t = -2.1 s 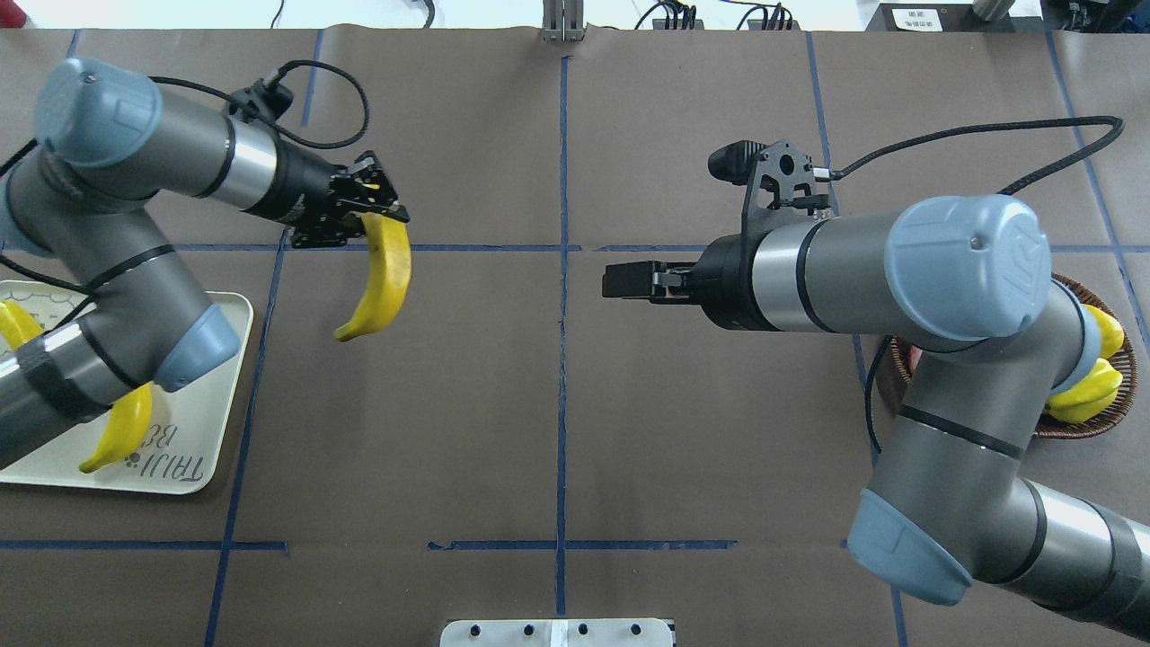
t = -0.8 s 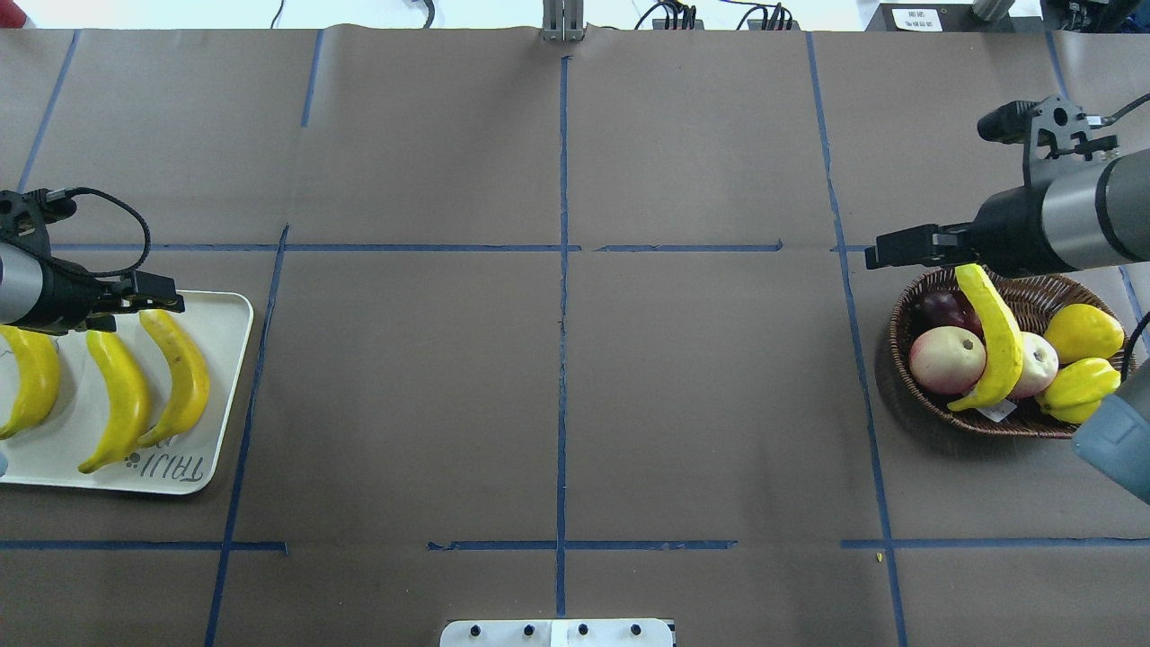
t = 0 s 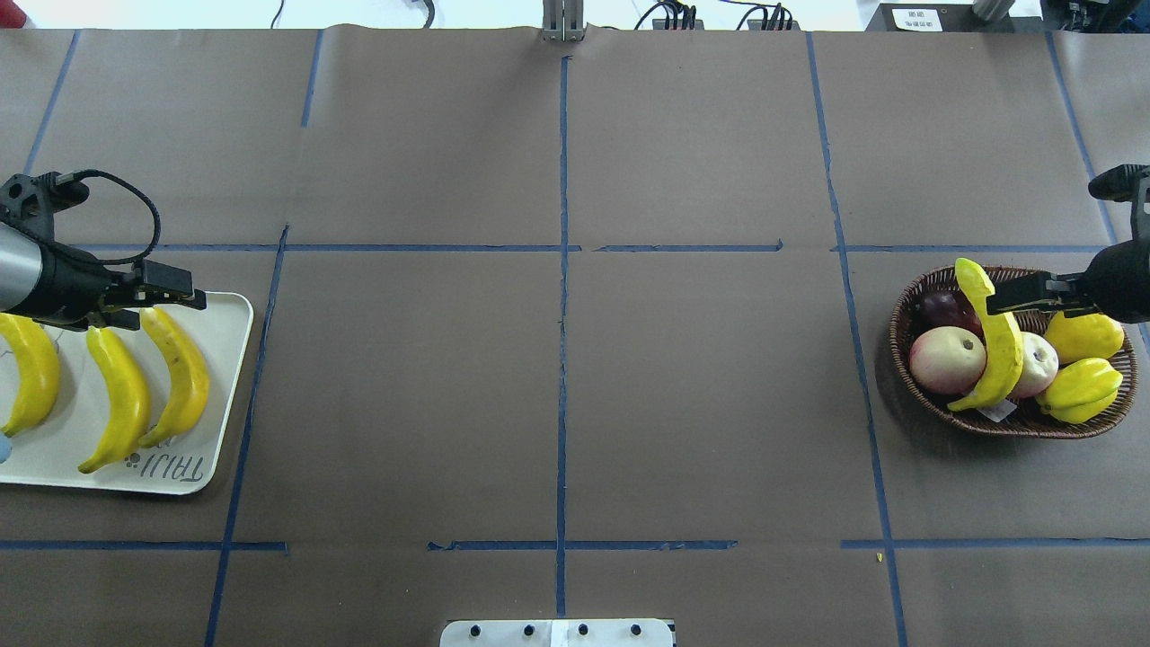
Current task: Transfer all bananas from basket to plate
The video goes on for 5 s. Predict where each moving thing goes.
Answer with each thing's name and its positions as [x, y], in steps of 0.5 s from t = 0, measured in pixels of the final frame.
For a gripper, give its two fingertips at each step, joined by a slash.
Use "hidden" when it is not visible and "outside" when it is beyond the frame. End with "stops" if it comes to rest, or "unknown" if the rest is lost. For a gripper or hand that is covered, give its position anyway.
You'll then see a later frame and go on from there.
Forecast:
bright yellow banana: [994, 338] [994, 338] [994, 338] [992, 337] [990, 325] [985, 281] [827, 278] [699, 284] [647, 306] [594, 328] [584, 332]
robot's left gripper: [140, 322]/[202, 303] [152, 315]/[213, 296] [159, 309]/[220, 291] [162, 308]/[223, 289] [165, 308]/[226, 290] [168, 307]/[228, 289] [218, 283]/[277, 258] [319, 276]/[369, 232] [450, 293]/[501, 247] [516, 285]/[567, 234] [549, 301]/[598, 254]
robot's right gripper: [988, 306]/[1058, 308] [964, 323]/[1031, 337] [961, 338]/[1027, 352] [976, 346]/[1013, 354] [979, 336]/[1009, 342] [972, 296]/[1001, 302] [828, 270]/[856, 276] [665, 310]/[694, 315] [581, 342]/[614, 345] [573, 351]/[607, 353] [572, 352]/[606, 354]

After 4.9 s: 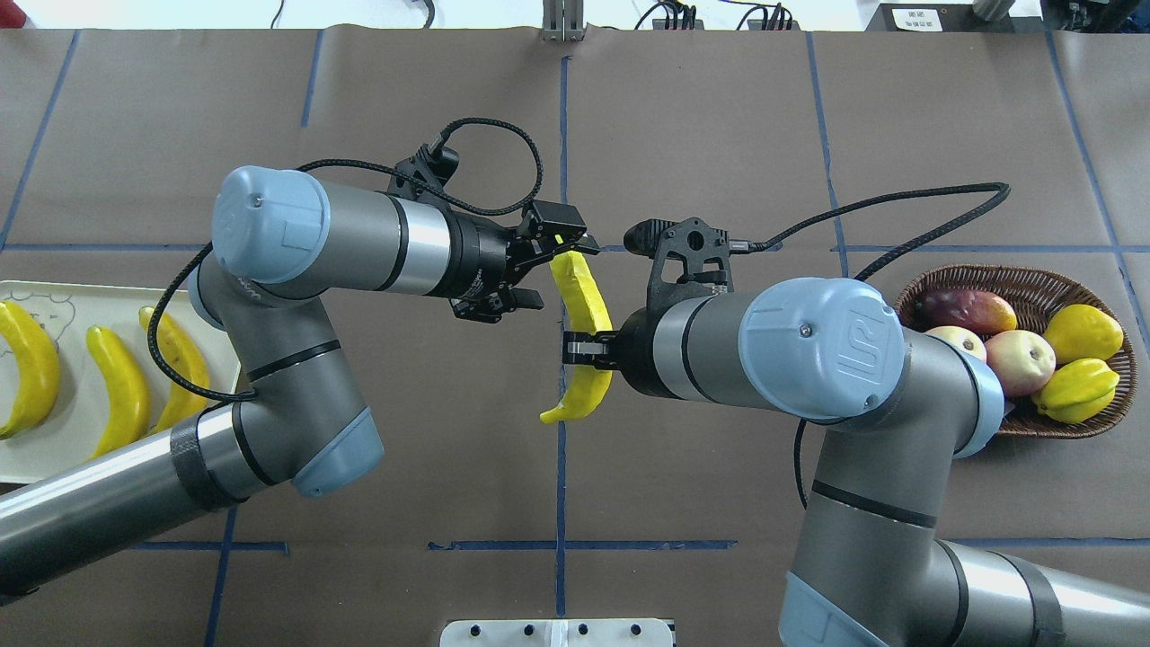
bright yellow banana: [584, 332] [584, 333] [577, 335] [429, 311] [233, 314] [92, 355] [65, 388] [56, 403] stops
robot's left gripper: [543, 297]/[593, 249] [568, 298]/[596, 272] [570, 293]/[588, 276] [495, 272]/[513, 256] [225, 266]/[244, 254] [55, 319]/[76, 309] [28, 332]/[63, 316] outside/[46, 289] outside outside outside
robot's right gripper: [573, 352]/[606, 354] [573, 353]/[606, 355] [562, 351]/[617, 354] [574, 328]/[653, 335] [661, 269]/[737, 285] [778, 223]/[852, 238] [927, 201]/[1006, 191] [1072, 170]/[1146, 149] outside outside outside

